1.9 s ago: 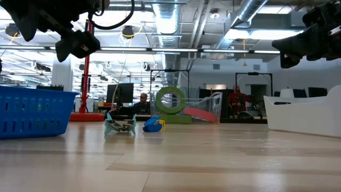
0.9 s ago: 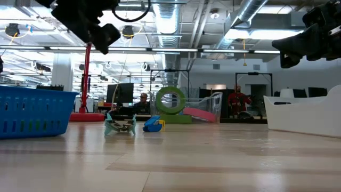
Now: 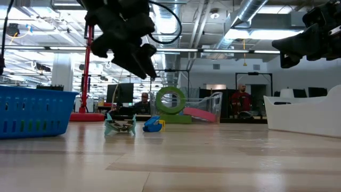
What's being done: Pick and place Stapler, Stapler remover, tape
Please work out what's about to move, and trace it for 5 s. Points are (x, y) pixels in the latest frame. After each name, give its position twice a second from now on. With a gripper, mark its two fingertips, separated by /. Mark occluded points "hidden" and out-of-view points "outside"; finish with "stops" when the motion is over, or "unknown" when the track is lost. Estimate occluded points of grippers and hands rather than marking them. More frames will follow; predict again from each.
small yellow tape dispenser: (158, 125) (158, 125) (158, 125) (158, 125) (158, 125) (158, 125) (156, 117) (151, 97) (139, 81) (110, 68) (85, 50)
robot's left gripper: (156, 77)/(146, 77) (169, 83)/(162, 86) (166, 102)/(159, 104) (162, 118)/(154, 120) (158, 124)/(150, 126) (155, 124)/(151, 125) (153, 122)/(152, 122) (152, 92)/(150, 92) (136, 82)/(134, 81) (110, 70)/(106, 69) (86, 51)/(80, 49)

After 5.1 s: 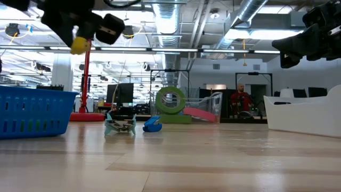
small yellow tape dispenser: (80, 46) (58, 46) (29, 85) (29, 102) (30, 118) (30, 125) stops
robot's left gripper: (80, 47)/(73, 45) (61, 49)/(52, 46) (33, 84)/(23, 82) (45, 84)/(18, 79) (67, 89)/(36, 83) (113, 67)/(94, 62) (127, 69)/(126, 59) (137, 69)/(146, 55) (147, 70)/(163, 53) (136, 63)/(155, 47) (134, 73)/(156, 60)

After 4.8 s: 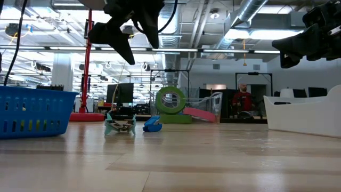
robot's left gripper: (134, 65)/(156, 50) (135, 78)/(157, 67) (135, 79)/(161, 67) (139, 80)/(165, 69) (146, 95)/(173, 86) (148, 98)/(176, 90) (149, 98)/(176, 90) (150, 104)/(178, 96) (142, 124)/(167, 120) (142, 130)/(158, 127) (148, 128)/(155, 127)

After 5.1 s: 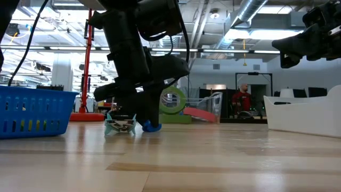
blue staple remover: (152, 125) (152, 124) (161, 73) (155, 38) (152, 17) hidden (50, 36) (29, 75) (22, 88) hidden hidden
robot's left gripper: (149, 128)/(156, 127) (150, 127)/(156, 126) (160, 77)/(165, 73) (160, 48)/(163, 43) (146, 3)/outside outside (61, 26)/(51, 17) (26, 85)/(14, 81) (18, 94)/(7, 90) (32, 97)/(9, 90) (57, 73)/(35, 58)

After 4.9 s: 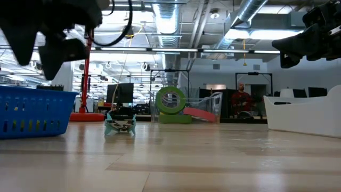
robot's left gripper: (49, 79)/(26, 65) (88, 49)/(74, 32) (126, 47)/(130, 33) (149, 51)/(160, 40) (143, 82)/(158, 74) (120, 92)/(134, 86) (93, 103)/(107, 100) (108, 110)/(123, 107) (110, 115)/(125, 112) (104, 121)/(119, 118) (111, 120)/(116, 119)

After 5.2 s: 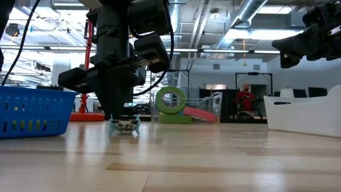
light teal stapler: (124, 125) (126, 114) (130, 80) (128, 33) (92, 10) (38, 42) (12, 79) (8, 105) (7, 115) stops
robot's left gripper: (113, 119)/(115, 119) (115, 119)/(115, 119) (129, 67)/(129, 67) (125, 36)/(125, 35) (90, 9)/(90, 9) (35, 37)/(35, 37) (8, 78)/(8, 78) (17, 83)/(10, 78) (19, 85)/(4, 74) (30, 82)/(13, 69) (16, 94)/outside

